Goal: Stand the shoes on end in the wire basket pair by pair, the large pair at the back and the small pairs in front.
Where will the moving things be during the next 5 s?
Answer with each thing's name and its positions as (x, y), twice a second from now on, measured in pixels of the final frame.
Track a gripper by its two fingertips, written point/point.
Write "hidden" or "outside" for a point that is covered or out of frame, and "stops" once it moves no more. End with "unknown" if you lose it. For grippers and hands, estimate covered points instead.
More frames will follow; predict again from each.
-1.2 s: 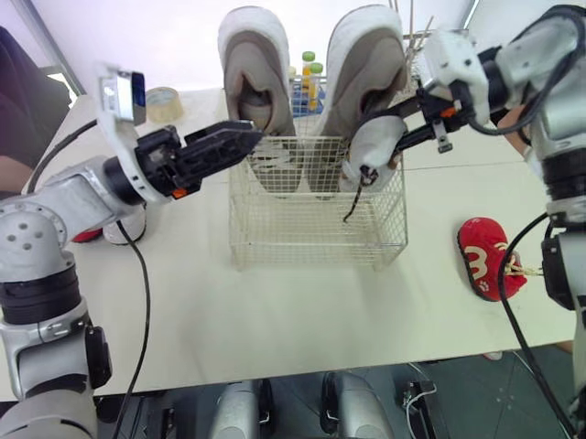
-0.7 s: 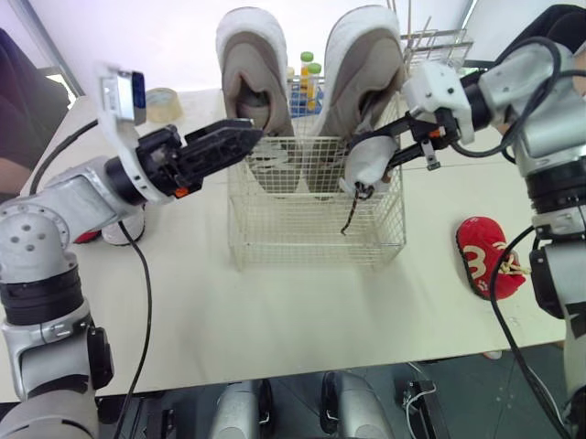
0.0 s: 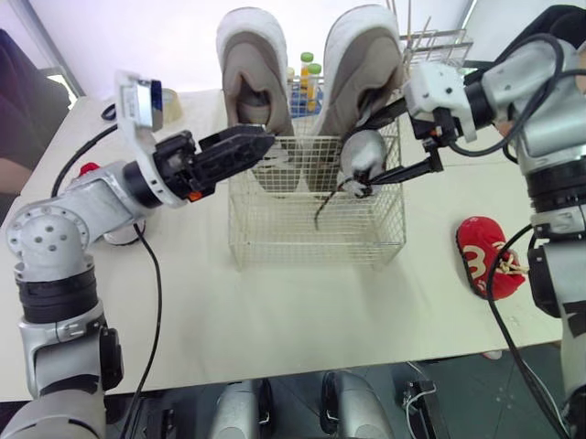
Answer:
small white sneaker: (124, 206) (124, 205) (125, 203) (126, 202) (126, 201) (128, 201) (131, 199) (132, 199) (126, 169) (128, 68) (179, 69)
small red sneaker: (90, 203) (89, 202) (89, 202) (88, 201) (88, 200) (89, 199) (92, 197) (96, 197) stops
left gripper: (266, 131)/(276, 139) (231, 142)/(239, 149) (195, 153)/(202, 159) (159, 165)/(165, 169) (130, 172)/(134, 175) (126, 169)/(130, 174) (127, 175)/(130, 181) (133, 179)/(137, 187) (119, 148)/(125, 156) (107, 36)/(116, 43) (150, 24)/(161, 31)
right gripper: (352, 133)/(361, 183) (353, 126)/(360, 181) (354, 120)/(358, 179) (355, 113)/(357, 176) (358, 107)/(357, 174) (360, 105)/(358, 173) (356, 106)/(354, 172) (363, 99)/(357, 167) (371, 95)/(362, 163) (375, 97)/(366, 162) (385, 104)/(374, 163)

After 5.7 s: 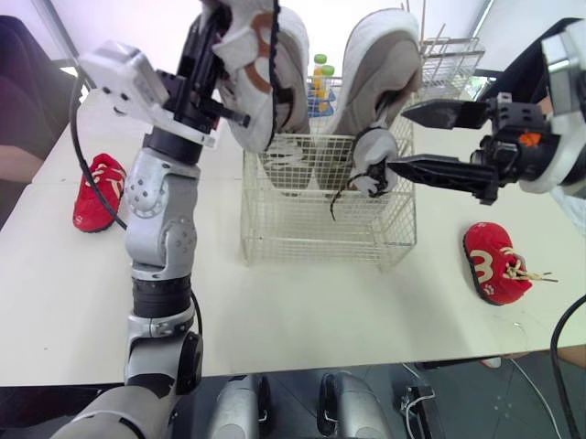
small white sneaker: (250, 69) (262, 107) (280, 144) (279, 162) (277, 168) (275, 173) stops
small red sneaker: (495, 263) (495, 263) (503, 266) (504, 267) (502, 265) (498, 263) (497, 263) (497, 263) (497, 260) (502, 247) (479, 220)
small red sneaker: (99, 193) (101, 193) (110, 192) (118, 196) (113, 198) (106, 200) (104, 200) stops
left gripper: (210, 8)/(223, 13) (228, 82)/(242, 87) (257, 131)/(270, 143) (258, 149)/(271, 162) (236, 149)/(266, 169) (210, 145)/(260, 175) (237, 154)/(270, 185) (265, 163)/(279, 194) (280, 168)/(284, 199) (276, 164)/(282, 190) (271, 151)/(279, 169)
right gripper: (400, 113)/(385, 164) (396, 115)/(382, 166) (394, 119)/(379, 169) (392, 120)/(377, 171) (395, 124)/(381, 174) (400, 129)/(387, 177) (447, 181)/(426, 211) (494, 232)/(465, 244) (518, 264)/(485, 264) (523, 255)/(499, 256) (502, 227)/(487, 234)

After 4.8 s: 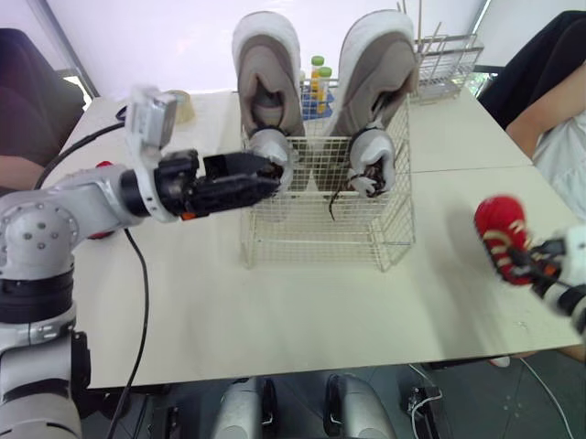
small red sneaker: (505, 240) (440, 190) (374, 141) (335, 122) (327, 117) (326, 71) (332, 44) (343, 44) (366, 49) (404, 125) (404, 193)
left gripper: (273, 162)/(280, 184) (267, 136)/(276, 147) (261, 109)/(273, 110) (271, 115)/(286, 112) (277, 122)/(291, 117) (273, 90)/(283, 76) (279, 70)/(288, 50) (292, 68)/(303, 48) (286, 96)/(296, 86) (248, 114)/(257, 114) (235, 118)/(244, 122)
right gripper: (526, 250)/(508, 252) (466, 192)/(455, 208) (406, 135)/(401, 165) (371, 112)/(372, 149) (381, 85)/(374, 145) (435, 63)/(425, 88) (443, 47)/(435, 36) (410, 27)/(399, 10) (412, 27)/(399, 8) (433, 98)/(426, 110) (410, 163)/(419, 194)

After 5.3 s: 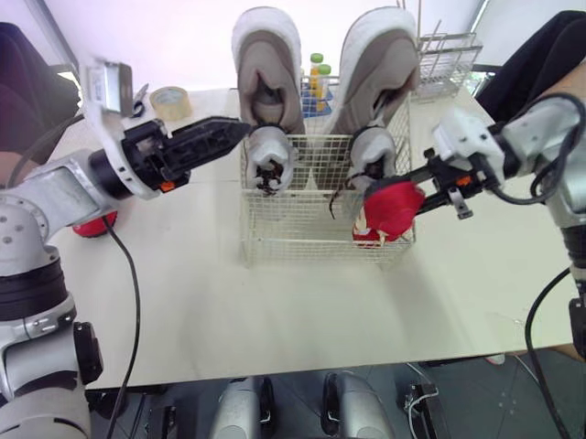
small red sneaker: (387, 212) (383, 213) (379, 213) (375, 214) stops
small red sneaker: (100, 198) (100, 198) (100, 197) (100, 197) (94, 196) (83, 198) (96, 184) (140, 194) (147, 216) stops
left gripper: (242, 123)/(252, 128) outside outside outside (71, 185)/(79, 177) (70, 194)/(86, 205) (83, 177)/(102, 186) (125, 185)/(139, 191) (139, 194)/(152, 195) (108, 186)/(127, 167) (129, 201)/(143, 194)
right gripper: (381, 184)/(401, 213) (378, 159)/(398, 203) (376, 134)/(396, 194) (374, 110)/(393, 184) (371, 109)/(384, 181) (380, 107)/(388, 182) (382, 115)/(388, 186) (382, 118)/(389, 187) (379, 118)/(385, 187) (381, 123)/(383, 191) (380, 123)/(381, 190)

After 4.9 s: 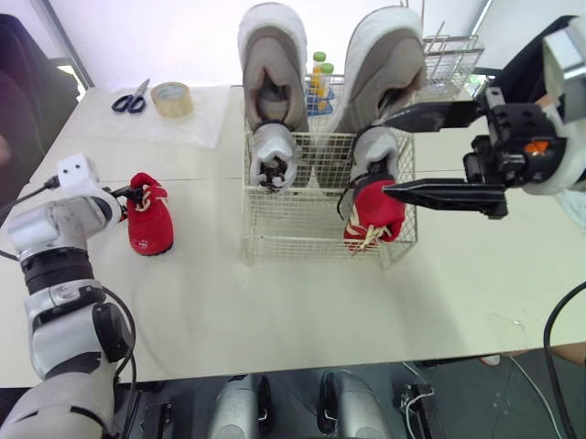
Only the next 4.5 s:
small red sneaker: (149, 215) (141, 213) (171, 191) (200, 170) (230, 148) (264, 166) (277, 176) (291, 174) (289, 194) (287, 210)
left gripper: (128, 203)/(143, 192) (130, 192)/(145, 201) (151, 164)/(168, 171) (172, 136)/(190, 141) (193, 108)/(213, 111) (231, 133)/(250, 141) (252, 136)/(265, 163) (271, 134)/(280, 165) (265, 165)/(287, 195) (260, 189)/(293, 219)
right gripper: (380, 123)/(382, 189) (379, 123)/(380, 191) (378, 120)/(378, 185) (378, 116)/(376, 178) (377, 112)/(374, 172) (378, 105)/(374, 166) (384, 103)/(379, 163) stops

